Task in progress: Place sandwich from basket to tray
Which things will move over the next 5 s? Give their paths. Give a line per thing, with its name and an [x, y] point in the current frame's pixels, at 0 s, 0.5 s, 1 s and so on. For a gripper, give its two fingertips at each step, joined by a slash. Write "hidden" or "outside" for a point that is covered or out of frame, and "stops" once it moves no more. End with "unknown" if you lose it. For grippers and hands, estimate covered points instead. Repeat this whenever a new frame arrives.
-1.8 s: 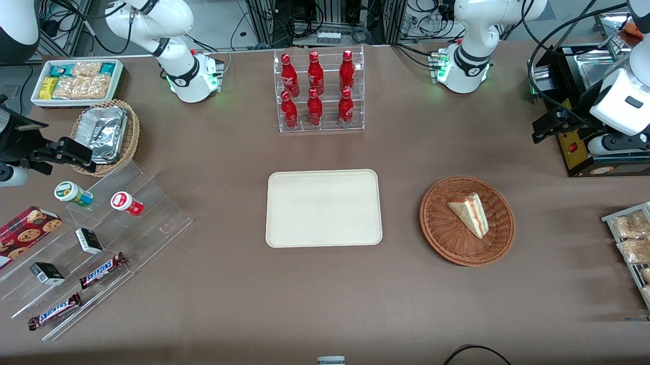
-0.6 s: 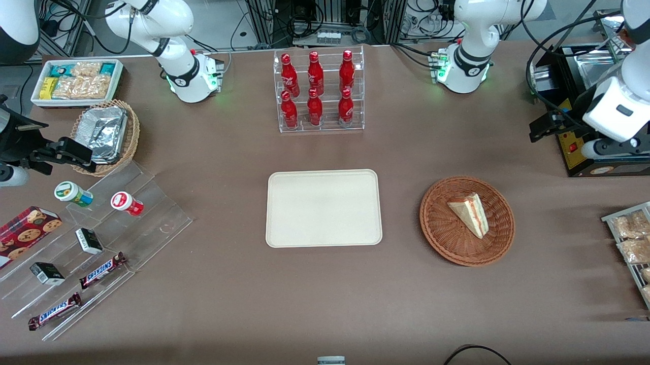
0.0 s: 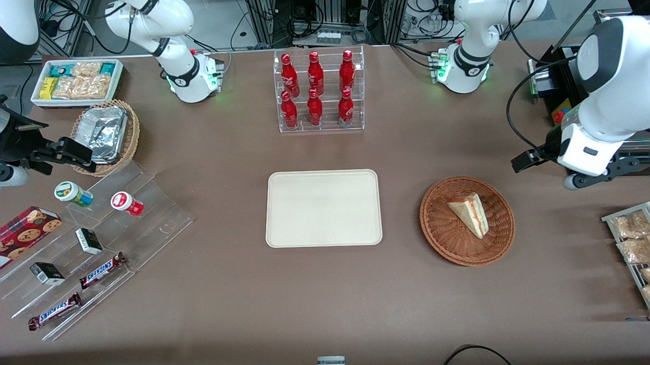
triangular sandwich: [470, 214] [470, 214] [470, 214] [470, 214] [470, 214] [470, 214] [472, 213] [478, 211] [471, 205] [435, 200] [390, 197]
gripper: [516, 169]/[550, 157] [500, 184]/[529, 168] [480, 198]/[506, 182] [470, 208]/[493, 191] [466, 215]/[486, 197] [463, 213]/[481, 195] [464, 208]/[470, 201] [474, 201]/[478, 197] [474, 191]/[478, 188] [433, 181]/[438, 180] [391, 181]/[396, 180]

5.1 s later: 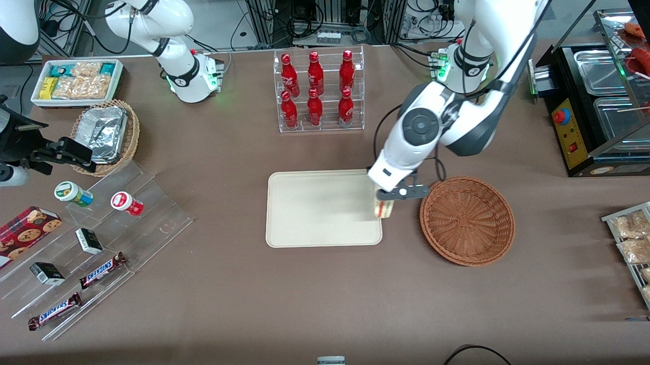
triangular sandwich: [383, 197] [363, 200] [353, 207] [347, 212] stops
gripper: [385, 180]/[389, 180] [364, 185]/[369, 184] [353, 195]/[357, 195] [348, 200]/[352, 200] [345, 202]/[349, 202] [337, 204]/[357, 202] [331, 209]/[359, 205] [332, 210]/[361, 206] [348, 213]/[380, 206] [356, 214]/[389, 205] [390, 218]/[424, 206]

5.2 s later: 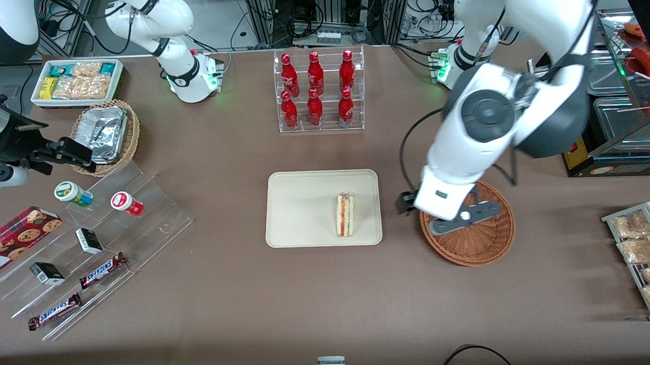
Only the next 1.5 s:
gripper: [407, 213]/[442, 200] [461, 190]/[501, 181] [494, 162]/[535, 156] [505, 147]/[545, 141]

